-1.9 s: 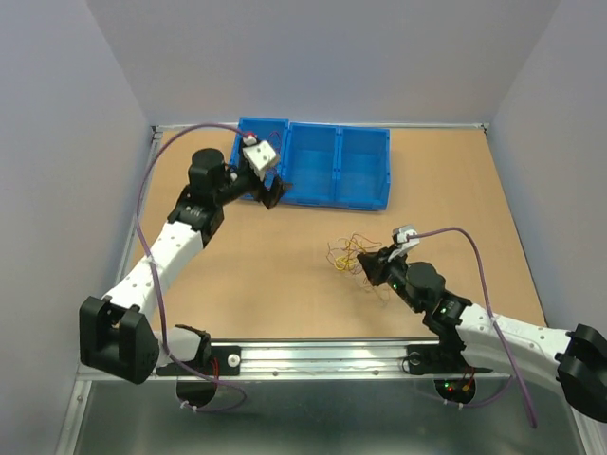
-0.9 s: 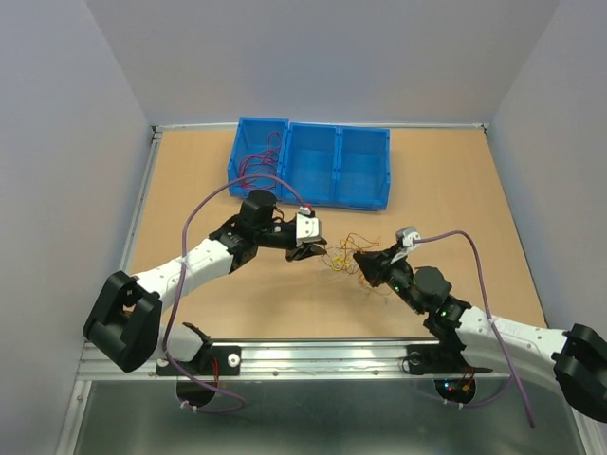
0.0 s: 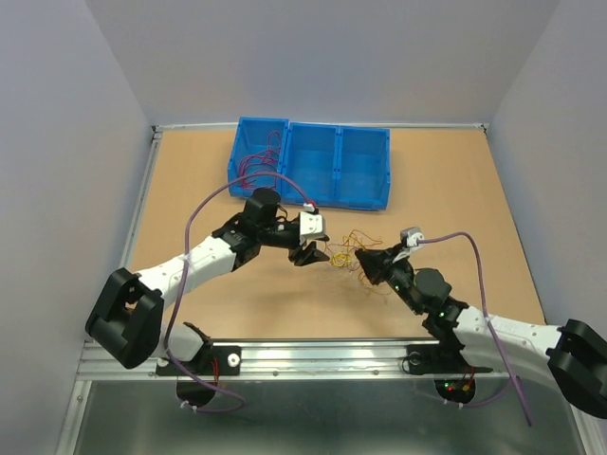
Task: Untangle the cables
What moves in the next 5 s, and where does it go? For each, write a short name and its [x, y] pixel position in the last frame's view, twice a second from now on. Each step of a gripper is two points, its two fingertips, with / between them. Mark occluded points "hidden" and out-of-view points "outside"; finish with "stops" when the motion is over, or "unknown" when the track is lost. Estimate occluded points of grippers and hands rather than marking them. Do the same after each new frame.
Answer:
white cable: [346, 266] [346, 267] [347, 266] [349, 262] [352, 255] [348, 253] [346, 251] [345, 252] [346, 252] [348, 253] [344, 245]
red cable: [355, 251] [358, 250] [363, 248] [380, 239] [376, 228] [362, 226] [356, 248] [356, 254] stops
pale yellow cable: [362, 269] [365, 269] [368, 269] [378, 267] [392, 259] [376, 246] [370, 240] stops
white cable: [358, 272] [360, 272] [363, 271] [370, 263] [387, 252] [372, 247] stops
bright yellow cable: [346, 256] [351, 253] [355, 250] [380, 239] [402, 235] [384, 233] [374, 235] stops
red cable: [360, 257] [365, 255] [370, 252] [395, 245] [416, 241] [395, 240] [384, 241] stops
robot's left gripper: [330, 240]/[330, 259] [327, 239]/[328, 258] [336, 246]/[337, 256] [323, 225]/[323, 225] [292, 191]/[292, 191] [295, 194]/[295, 194] [320, 214]/[328, 233] [327, 222]/[334, 252] [332, 247]/[334, 267] [339, 255]/[340, 277] [343, 264]/[343, 264]
robot's right gripper: [356, 249]/[357, 249] [364, 247]/[365, 247] [364, 247]/[365, 247] [400, 240]/[402, 241] [426, 240]/[438, 251] [405, 243]/[431, 257] [359, 259]/[387, 255] [363, 249]/[390, 246] [368, 246]/[395, 243] stops

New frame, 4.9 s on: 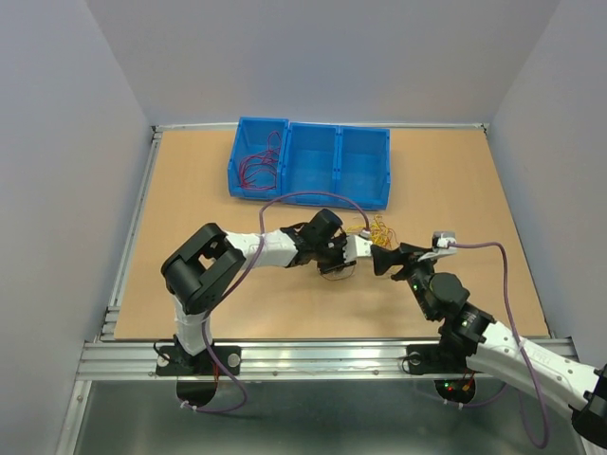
white cable: [348, 253] [329, 215] [311, 162] [297, 123] [296, 122] [296, 127] [319, 134] [314, 146] [310, 160] [310, 168] [307, 173]
robot's left gripper: [342, 263]/[343, 268] [324, 223]/[324, 223] [298, 152]/[298, 152] [277, 56]/[277, 56] [271, 51]/[271, 51] [269, 59]/[269, 59] [281, 114]/[281, 114] [291, 118]/[291, 118] [302, 154]/[302, 154] [296, 148]/[301, 151] [286, 158]/[295, 162]
robot's right gripper: [370, 246]/[397, 243] [375, 243]/[401, 241] [376, 242]/[402, 241] [376, 243]/[402, 241] [346, 254]/[374, 243] [324, 217]/[332, 213] [347, 142]/[347, 142] [305, 156]/[305, 156] [311, 139]/[311, 139] [299, 147]/[299, 147] [295, 149]/[297, 149]

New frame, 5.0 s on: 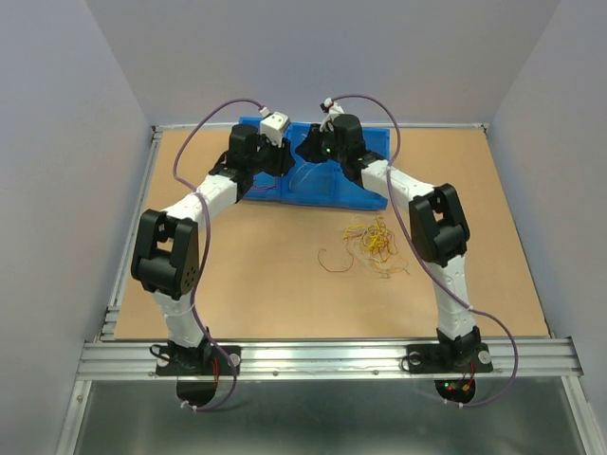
red cable: [353, 251] [353, 251] [353, 251] [353, 251] [353, 251] [357, 253] [363, 253] [325, 218] [334, 207] [333, 197] [238, 128]
pale yellow cable: [376, 247] [376, 247] [376, 247] [376, 247] [376, 247] [376, 248] [377, 247] [331, 243] [301, 234] [322, 244] [329, 247]
white cable: [374, 254] [374, 254] [374, 254] [374, 254] [374, 254] [374, 254] [374, 253] [329, 242] [314, 240] [336, 251] [336, 253]
bright yellow cable: [375, 240] [375, 240] [375, 240] [375, 239] [375, 238] [376, 241] [378, 241] [327, 233] [342, 233] [344, 240] [353, 238]
red cable: [381, 246] [381, 246] [381, 246] [381, 246] [381, 246] [382, 246] [383, 245] [330, 229] [341, 231] [350, 231] [361, 230]
robot's left gripper: [285, 157]/[295, 162] [279, 145]/[292, 152] [319, 187]/[329, 203] [339, 211]/[345, 228] [341, 226]/[346, 244] [344, 234]/[348, 255] [357, 243]/[357, 243] [329, 185]/[329, 185] [339, 178]/[339, 178] [364, 181]/[364, 181] [234, 76]/[234, 76]
robot's right gripper: [295, 151]/[299, 150] [303, 160]/[323, 158] [360, 221]/[380, 220] [375, 245]/[390, 246] [369, 242]/[383, 243] [376, 242]/[379, 243] [379, 240]/[381, 240] [398, 235]/[399, 235] [351, 251]/[369, 241] [335, 222]/[338, 219] [372, 238]/[372, 238]

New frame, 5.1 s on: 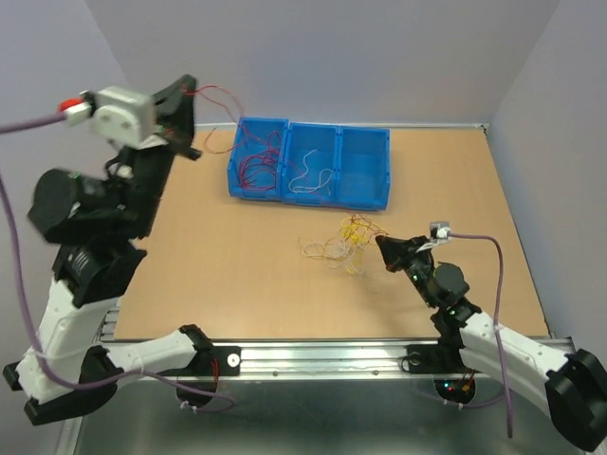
red cable: [226, 119] [157, 109] [222, 100] [255, 106] [264, 117] [266, 137] [263, 158] [261, 164] stops
pale yellow cable: [330, 247] [361, 252] stops
white cable: [336, 253] [364, 250] stops
bright yellow cable: [355, 238] [401, 247] [396, 261] [397, 260] [397, 260] [397, 260] [397, 260] [394, 264] [388, 266] [388, 265] [393, 263]
red cable: [362, 229] [396, 238] [392, 258] [393, 257] [393, 257] [393, 257] [393, 257] [391, 260] [386, 263] [385, 262] [390, 261]
robot's left gripper: [203, 75]/[203, 75] [120, 81]/[120, 81] [194, 84]/[194, 84] [232, 84]/[232, 84] [242, 92]/[242, 92] [252, 123]/[252, 123] [255, 144]/[255, 144] [244, 142]/[257, 150] [264, 131]/[283, 144] [338, 205]/[345, 231] [350, 223]/[355, 246]
robot's right gripper: [378, 235]/[378, 235] [414, 233]/[414, 233] [407, 241]/[409, 242] [408, 240]/[411, 241] [407, 240]/[410, 241] [406, 241]/[409, 241] [406, 241]/[409, 241] [405, 242]/[408, 243] [395, 246]/[399, 246] [395, 244]/[398, 244] [405, 243]/[408, 244]

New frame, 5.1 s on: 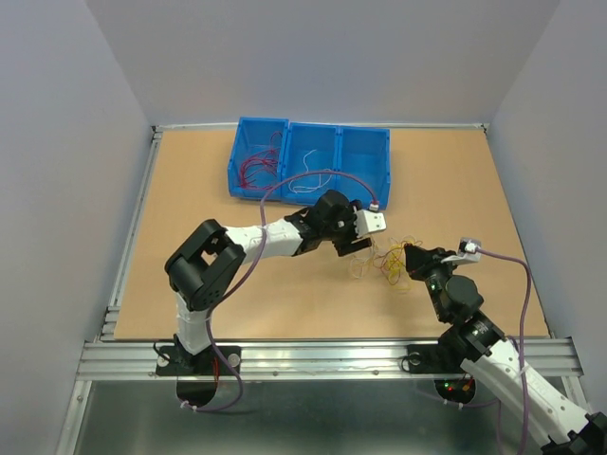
pale yellow cable: [363, 253] [365, 249] [366, 232] [358, 222] [356, 217] [354, 198] [359, 159] [363, 130] [353, 140] [359, 159] [359, 170]
bright yellow cable: [395, 263] [396, 263] [402, 264] [401, 273] [397, 272] stops
red cable: [392, 262] [394, 262] [400, 262] [402, 278] stops
robot's left gripper: [355, 222]/[360, 246] [355, 236]/[355, 236] [343, 208]/[343, 208] [337, 204]/[337, 204] [333, 203]/[333, 203] [320, 187]/[324, 195] [319, 189]/[331, 214] [324, 205]/[335, 227] [314, 186]/[329, 208] [304, 178]/[323, 198] [300, 177]/[320, 196]
robot's right gripper: [406, 243]/[409, 244] [407, 244]/[410, 245] [417, 243]/[428, 250] [386, 242]/[409, 241] [344, 231]/[364, 219] [352, 198]/[352, 198] [370, 138]/[370, 138] [380, 97]/[380, 97] [368, 106]/[368, 106] [377, 128]/[377, 128] [372, 153]/[372, 153]

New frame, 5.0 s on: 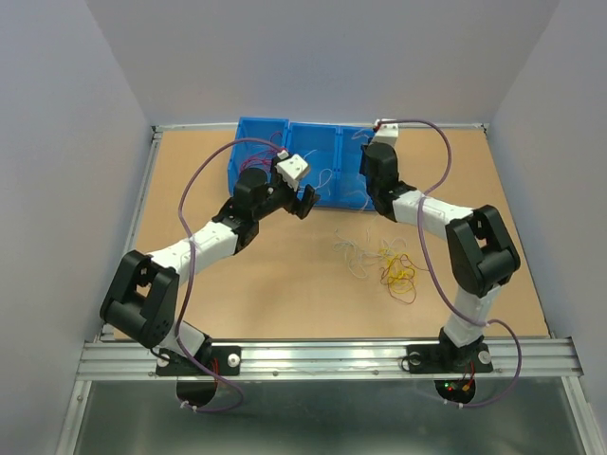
white cable: [361, 253] [361, 253] [361, 253] [361, 253] [355, 246] [345, 225] [355, 188] [351, 182] [361, 168] [363, 161] [354, 141]
bright yellow cable: [397, 269] [397, 269] [397, 269] [397, 270] [393, 271] [380, 267] [353, 249] [356, 249] [356, 246] [352, 259] [342, 262]
red cable: [401, 278] [401, 278] [401, 278] [401, 278] [397, 280] [383, 279] [350, 272] [359, 275] [358, 279] [353, 284] [352, 286]
robot's left gripper: [300, 177]/[320, 196] [300, 178]/[319, 196] [302, 179]/[322, 199] [306, 186]/[323, 206] [304, 185]/[322, 205] [295, 177]/[316, 195] [313, 190]/[327, 214] [338, 218]/[340, 250] [340, 225]/[342, 256] [344, 228]/[346, 258] [347, 224]/[351, 253]
robot's right gripper: [373, 152]/[373, 152] [359, 170]/[377, 170] [363, 176]/[390, 176] [340, 247]/[366, 241] [349, 250]/[349, 250] [348, 214]/[348, 214] [359, 178]/[359, 178] [351, 176]/[351, 176] [362, 154]/[362, 154] [364, 140]/[364, 140] [360, 108]/[360, 108]

